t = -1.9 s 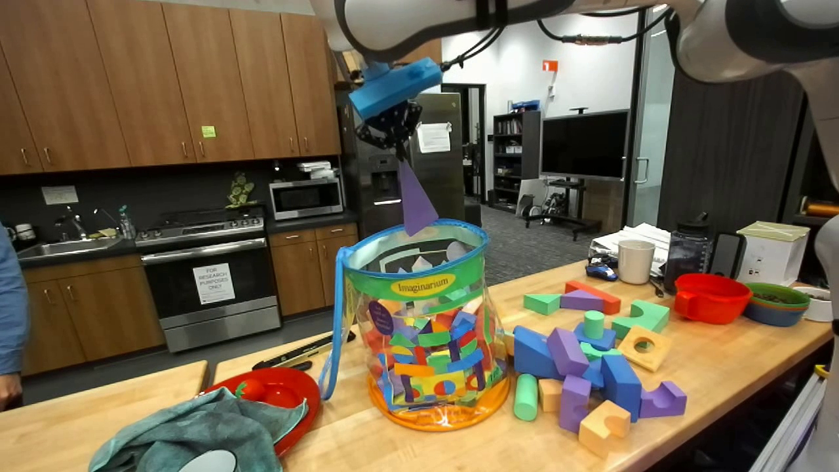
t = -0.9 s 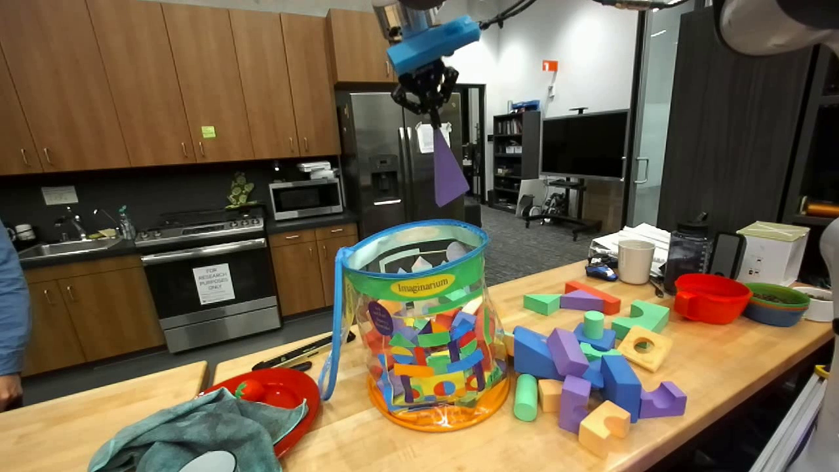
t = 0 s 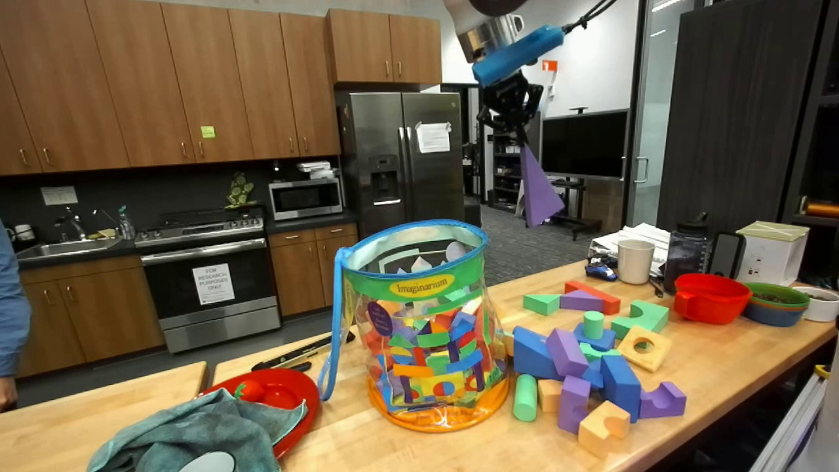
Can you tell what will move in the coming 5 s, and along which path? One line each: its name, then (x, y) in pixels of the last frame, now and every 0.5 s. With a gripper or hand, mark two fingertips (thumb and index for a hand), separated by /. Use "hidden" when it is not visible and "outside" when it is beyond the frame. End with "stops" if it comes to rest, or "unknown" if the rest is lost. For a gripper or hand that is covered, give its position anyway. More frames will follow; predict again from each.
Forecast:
purple triangular block: (539, 193) (563, 206) (566, 245) (554, 253) (542, 262) (531, 273) (535, 278) (539, 282) (537, 288) (537, 294) (536, 299)
black handheld controller: hidden hidden hidden hidden hidden (69, 364) (153, 345) (225, 317) (262, 290) (247, 293) (232, 295)
hand on the left: outside outside outside outside outside (62, 350)/(63, 361) (153, 330)/(151, 343) (228, 306)/(224, 318) (264, 286)/(257, 294) (248, 288)/(242, 296) (232, 290)/(226, 299)
hand on the right: (3, 400)/(0, 409) (3, 400)/(0, 409) (3, 401)/(1, 410) (5, 399)/(7, 409) (7, 397)/(13, 408) (45, 371)/(60, 386) outside outside (266, 282)/(271, 295) (251, 285)/(257, 298) (236, 288)/(243, 302)
gripper: (525, 145)/(523, 146) (544, 158)/(543, 159) (545, 196)/(544, 197) (548, 209)/(546, 210) (541, 215)/(540, 215) (525, 229)/(523, 229) (534, 236)/(533, 236) (537, 238)/(536, 239) (539, 249)/(538, 249) (548, 258)/(547, 258) (545, 260)/(544, 260)

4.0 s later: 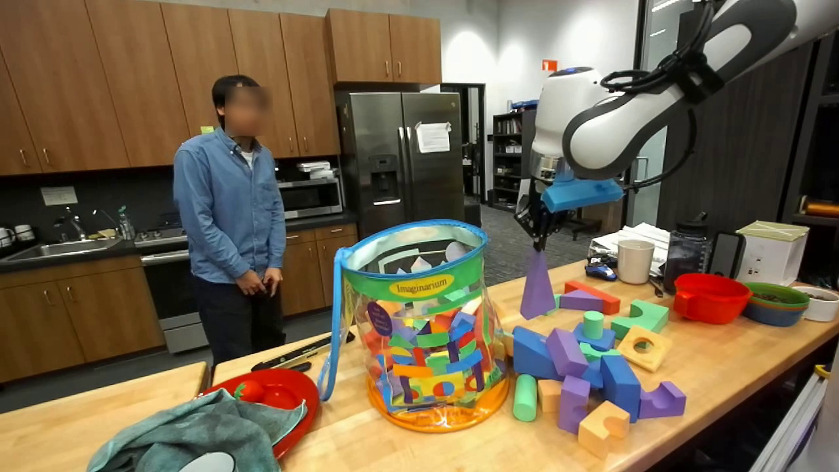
purple triangular block: (537, 288) (537, 294) (536, 299) (535, 304) (534, 308) (534, 307) (532, 306) (526, 299) (526, 300) (528, 305) (531, 306)
black handheld controller: (262, 290) (247, 293) (232, 295) (221, 297) stops
hand on the left: (264, 286)/(257, 294) (248, 288)/(242, 296) (232, 290)/(226, 299) (220, 292)/(215, 301) stops
hand on the right: (266, 282)/(271, 295) (251, 285)/(257, 298) (236, 288)/(243, 302) (225, 291)/(233, 304) stops
gripper: (539, 249)/(538, 249) (548, 258)/(547, 258) (545, 260)/(544, 260) (540, 268)/(539, 269) (536, 273)/(535, 273) (533, 272)/(532, 272) (533, 272)/(532, 272) (529, 262)/(528, 262) (531, 267)/(530, 267) stops

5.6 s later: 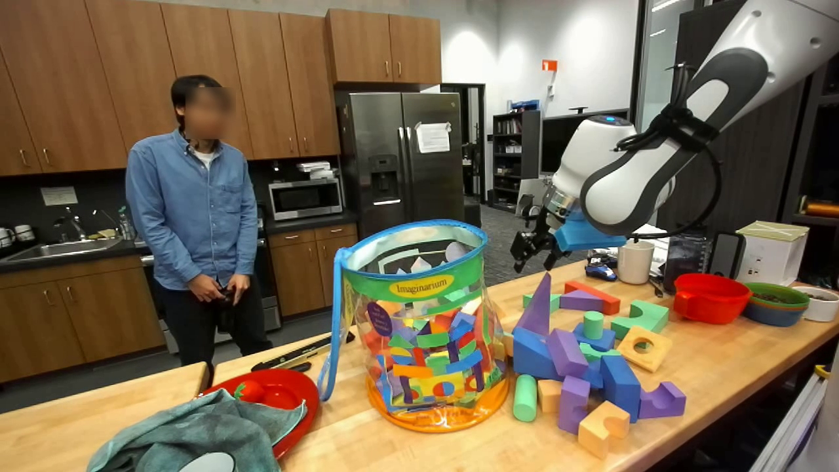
black handheld controller: (224, 294) (224, 294) (224, 294) (224, 294) (224, 294) (225, 294) (237, 292) (253, 288) (242, 300) (196, 319) (112, 346)
hand on the left: (223, 290)/(218, 299) (223, 290)/(218, 299) (223, 290)/(218, 299) (223, 290)/(218, 299) (223, 290)/(218, 299) (224, 290)/(218, 299) (235, 287)/(232, 296) (250, 283)/(248, 292) (242, 287)/(238, 298) (199, 302)/(194, 314) (118, 325)/(111, 336)
hand on the right: (228, 287)/(235, 304) (228, 287)/(235, 304) (228, 287)/(235, 304) (228, 287)/(235, 304) (228, 287)/(235, 304) (229, 287)/(235, 304) (241, 283)/(248, 300) (258, 279)/(263, 294) (276, 277)/(279, 288) (263, 279)/(266, 285) (226, 287)/(229, 293)
gripper: (544, 268)/(517, 270) (547, 268)/(515, 273) (548, 266)/(516, 272) (548, 266)/(516, 272) (547, 267)/(515, 274) (550, 284)/(516, 290) (573, 305)/(535, 309) (578, 312)/(539, 317) (587, 320)/(547, 326) (591, 319)/(551, 327) (570, 315)/(532, 322)

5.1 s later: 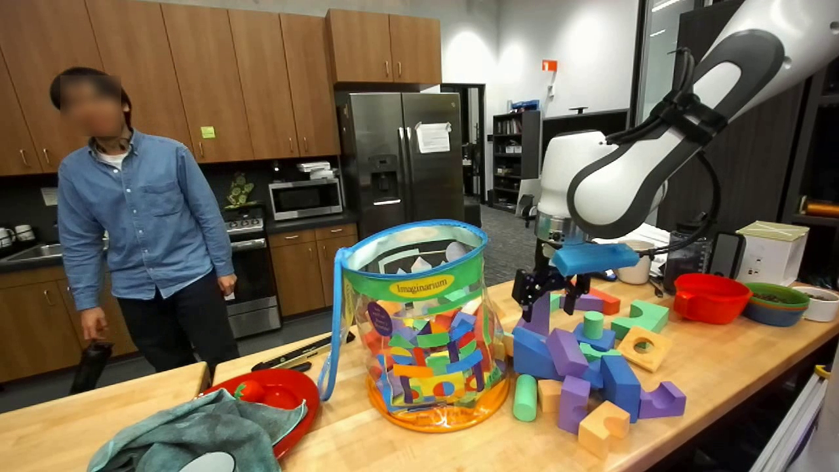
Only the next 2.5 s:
hand on the right: (222, 288)/(224, 295) (160, 327)/(163, 334) (109, 354)/(109, 363) (91, 352)/(94, 361) (73, 350)/(78, 359) (56, 347)/(64, 357)
gripper: (565, 313)/(527, 320) (554, 314)/(515, 317) (557, 317)/(517, 319) (562, 321)/(520, 321) (574, 331)/(527, 329) (576, 328)/(527, 324)

